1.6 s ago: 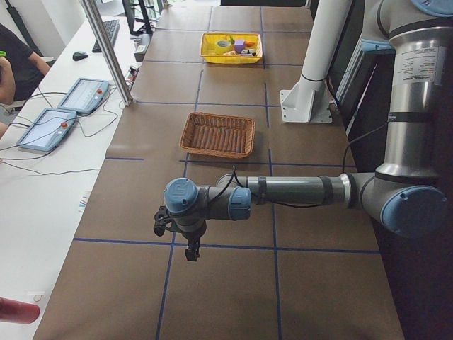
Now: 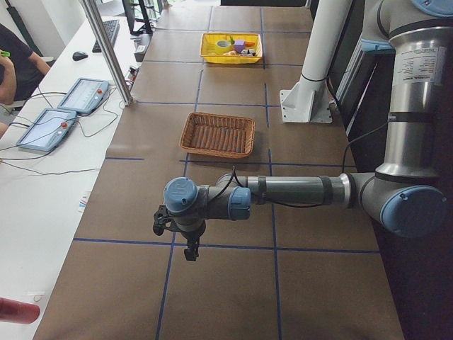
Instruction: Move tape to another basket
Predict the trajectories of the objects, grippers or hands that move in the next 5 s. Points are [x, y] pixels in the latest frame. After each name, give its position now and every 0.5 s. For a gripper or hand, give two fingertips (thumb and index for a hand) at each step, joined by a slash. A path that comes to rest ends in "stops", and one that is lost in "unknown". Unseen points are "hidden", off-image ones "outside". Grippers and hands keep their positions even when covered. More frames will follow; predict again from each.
yellow tape roll: [223, 47] [223, 47] [223, 47] [223, 47] [223, 47] [223, 47] [223, 47] [223, 46] [222, 44] [220, 42] [212, 37]
human hand on the left: [1, 57]/[6, 57] [1, 56]/[6, 57] [1, 55]/[6, 56] [2, 59]/[7, 59] [4, 64]/[8, 63] [5, 68]/[10, 68] [9, 69]/[16, 69] [10, 67]/[18, 67] [10, 65]/[18, 65] stops
robot's left gripper: [196, 255]/[201, 229] [196, 254]/[201, 229] [196, 254]/[201, 228] [195, 253]/[201, 228] [195, 253]/[200, 228] [195, 253]/[200, 227] [195, 251]/[201, 225] [196, 250]/[201, 225] [196, 250]/[201, 225] [196, 249]/[201, 224] [192, 240]/[198, 215]
robot's right gripper: [225, 0]/outside [224, 3]/outside [219, 12]/[217, 7] [219, 27]/[218, 22] [220, 39]/[219, 34] [222, 43]/[221, 37] [224, 47]/[223, 41] [224, 48]/[223, 42] [223, 47]/[223, 45] [220, 40]/[220, 39] [213, 35]/[213, 34]

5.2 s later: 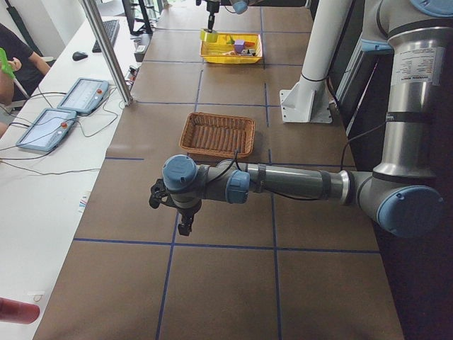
yellow tape roll: [209, 35] [212, 43] [220, 50] [231, 54] [242, 53] [251, 48] [260, 48] [264, 47] stops
human hand on the left: [11, 64]/[20, 64] [11, 64]/[20, 65] [11, 64]/[20, 65] [10, 64]/[19, 65] [10, 64]/[19, 64] [9, 64]/[18, 64] outside outside outside outside [8, 52]/[17, 57]
robot's left gripper: [190, 231]/[197, 206] [190, 197]/[195, 174] [202, 148]/[202, 128] [212, 120]/[208, 101] [222, 100]/[215, 80] [232, 79]/[223, 60] [243, 62]/[234, 44] [251, 57]/[242, 39] [259, 55]/[251, 37] [265, 51]/[256, 34] [268, 49]/[259, 32]
robot's right gripper: [210, 36]/[210, 36] [212, 46]/[213, 46] [222, 54]/[223, 54] [233, 61]/[234, 62] [243, 59]/[244, 61] [252, 55]/[253, 58] [262, 54]/[262, 57] [267, 56]/[268, 59] [265, 56]/[266, 59] stops

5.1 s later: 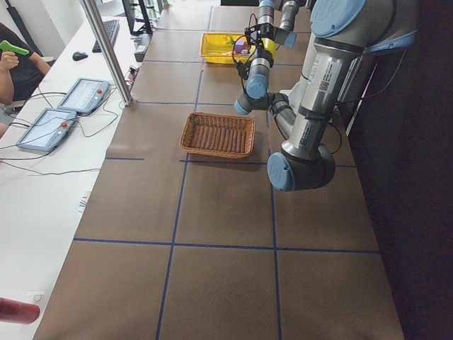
yellow tape roll: [264, 48] [266, 49] [268, 51] [264, 56] [256, 62] [247, 70] [236, 78] [230, 92] [228, 112] [225, 124] [222, 132]
human hand on the left: [8, 52]/[17, 57] [13, 51]/[20, 59] [17, 49]/[23, 60] [18, 50]/[26, 60] [19, 51]/[29, 60] [15, 50]/[26, 57] [11, 48]/[21, 52] [6, 46]/[15, 50] [3, 45]/[8, 52] [2, 55]/[7, 58] [1, 60]/[6, 61]
robot's left gripper: [268, 49]/[259, 32] [270, 48]/[261, 33] [267, 43]/[265, 37] [267, 42]/[265, 39] [258, 49]/[256, 45] [240, 60]/[239, 56] [233, 68]/[232, 64] [227, 81]/[227, 77] [228, 105]/[229, 101] [227, 124]/[228, 120] [223, 126]/[224, 124]
robot's right gripper: [264, 59]/[265, 62] [265, 59]/[265, 62] [263, 53]/[266, 64] [263, 50]/[266, 64] [262, 50]/[264, 63] [254, 47]/[256, 61] [238, 50]/[240, 60] [227, 53]/[228, 56] [216, 48]/[217, 44] [213, 40]/[212, 33] [212, 32]/[210, 25]

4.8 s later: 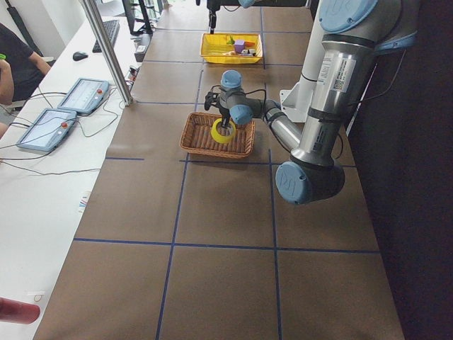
human hand on the left: [1, 61]/[6, 62] [1, 59]/[6, 61] [1, 58]/[6, 60] [2, 58]/[7, 61] [2, 58]/[7, 61] [2, 59]/[7, 61] [2, 58]/[7, 61] [1, 51]/[6, 54] [1, 46]/[5, 49] stops
robot's left gripper: [225, 128]/[226, 125] [222, 127]/[223, 124] [218, 130]/[222, 121] [208, 129]/[215, 116] [190, 161]/[198, 144] [176, 204]/[185, 183] [183, 234]/[190, 210] [197, 254]/[203, 228] stops
robot's right gripper: [212, 35]/[211, 28] [212, 31]/[210, 24] [212, 29]/[210, 23] [213, 21]/[210, 15] [219, 11]/[216, 6] [224, 7]/[222, 2] [225, 6]/[223, 2] [225, 6]/[224, 1] [227, 6]/[226, 2] [228, 3]/outside [227, 1]/outside

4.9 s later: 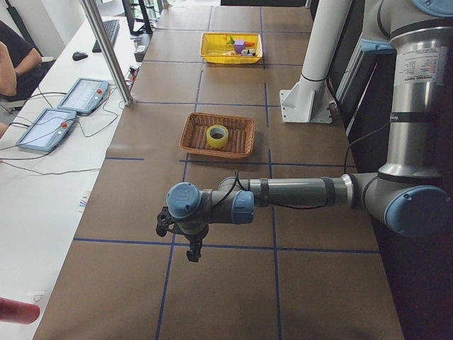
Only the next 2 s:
human hand on the left: [1, 44]/[4, 47] [1, 48]/[5, 51] [1, 51]/[6, 54] [1, 54]/[6, 56] [2, 56]/[7, 58]

